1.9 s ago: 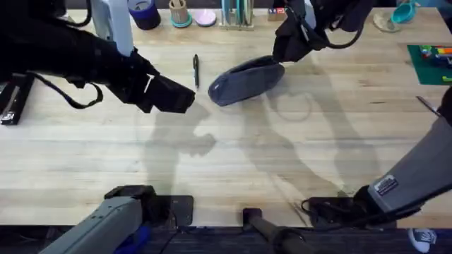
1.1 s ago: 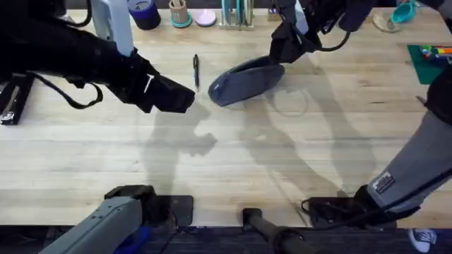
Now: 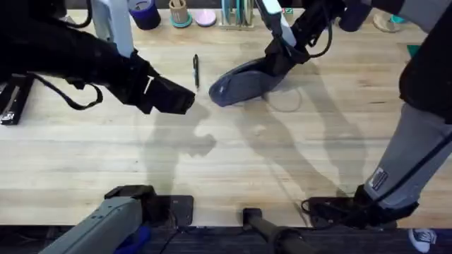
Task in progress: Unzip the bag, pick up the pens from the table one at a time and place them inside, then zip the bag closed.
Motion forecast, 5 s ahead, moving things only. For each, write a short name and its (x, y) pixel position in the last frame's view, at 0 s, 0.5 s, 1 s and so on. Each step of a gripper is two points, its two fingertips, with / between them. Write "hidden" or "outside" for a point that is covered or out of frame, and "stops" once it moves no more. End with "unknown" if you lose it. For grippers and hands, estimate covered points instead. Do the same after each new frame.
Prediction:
left gripper: (194, 99)/(195, 95) (194, 99)/(195, 95) (194, 99)/(195, 95) (194, 99)/(195, 95) (194, 99)/(195, 95) (194, 99)/(195, 95) (194, 99)/(195, 95) (194, 99)/(195, 95) (188, 93)/(189, 87) (183, 79)/(183, 74) (186, 67)/(176, 63)
right gripper: (259, 73)/(263, 76) (251, 71)/(266, 82) (246, 69)/(268, 86) (250, 66)/(269, 86) (258, 59)/(273, 85) (272, 39)/(282, 73) (289, 23)/(295, 63) (312, 11)/(306, 54) (320, 30)/(319, 51) (319, 50)/(323, 55) (319, 52)/(322, 57)

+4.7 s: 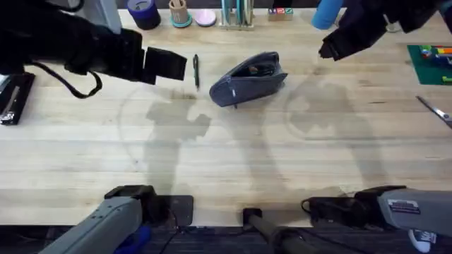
black pen: (196, 71) (196, 71) (196, 71) (196, 71) (196, 71) (197, 71) (198, 71) (197, 71) (192, 65) (185, 51) (197, 43)
left gripper: (183, 73)/(182, 68) (189, 64)/(172, 60) (194, 54)/(162, 52) (202, 56)/(167, 53) (209, 65)/(179, 62) (206, 72)/(189, 70) (201, 71)/(196, 71) (200, 71)/(195, 70) (196, 65)/(191, 63) (190, 50)/(185, 48) (203, 44)/(198, 40)

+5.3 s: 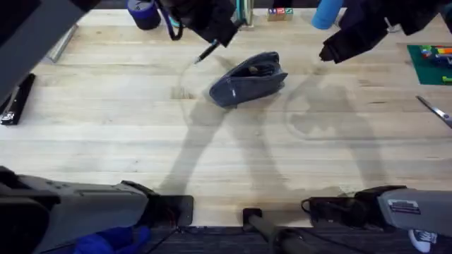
black pen: (220, 42) (250, 25) (259, 29) (259, 45) (257, 59) (259, 65) (260, 71) hidden hidden hidden hidden
left gripper: (225, 47)/(220, 42) (249, 37)/(244, 32) (257, 39)/(252, 34) (261, 52)/(257, 47) (262, 62)/(258, 57) (263, 67)/(259, 63) (264, 73)/(260, 69) (266, 77)/(258, 69) (269, 81)/(255, 68) (274, 74)/(257, 59) (274, 57)/(258, 45)

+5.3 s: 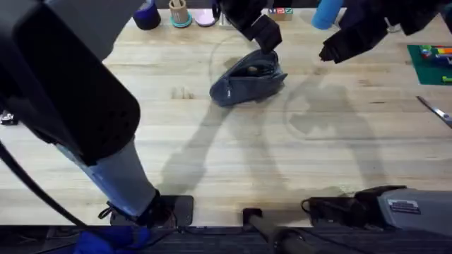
left gripper: (266, 54)/(251, 40) (250, 59)/(237, 45) (223, 81)/(221, 71) (204, 89)/(201, 76) (195, 93)/(183, 64) (192, 95)/(182, 64) (195, 96)/(189, 68) (196, 98)/(191, 71) stops
right gripper: (319, 55)/(323, 60) (319, 55)/(323, 60) (319, 55)/(323, 60) (319, 55)/(323, 60) (319, 55)/(323, 60) (319, 55)/(323, 60) (319, 55)/(323, 60) (310, 52)/(312, 58) (291, 51)/(306, 53) (269, 50)/(302, 49) (252, 56)/(297, 52)

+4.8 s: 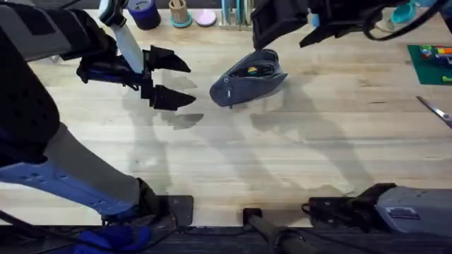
right gripper: (256, 49)/(299, 46) (245, 65)/(293, 61) (222, 83)/(273, 78) (214, 95)/(259, 90) (210, 96)/(250, 90) (209, 96)/(247, 90) (207, 97)/(244, 90) (208, 93)/(242, 87) (215, 90)/(236, 86) (221, 88)/(231, 86) (224, 87)/(229, 86)

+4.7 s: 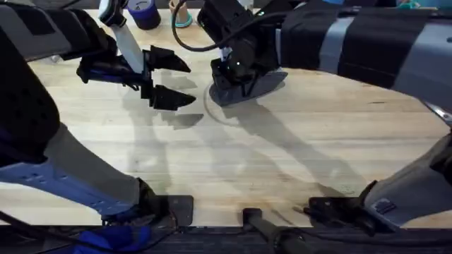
left gripper: (196, 98)/(191, 71) (196, 98)/(191, 71) (196, 98)/(191, 71) (196, 98)/(191, 71) (198, 98)/(193, 70) (205, 98)/(201, 68) (213, 97)/(213, 68) (217, 96)/(217, 71) (218, 93)/(218, 75) (219, 90)/(219, 78) (220, 86)/(220, 81)

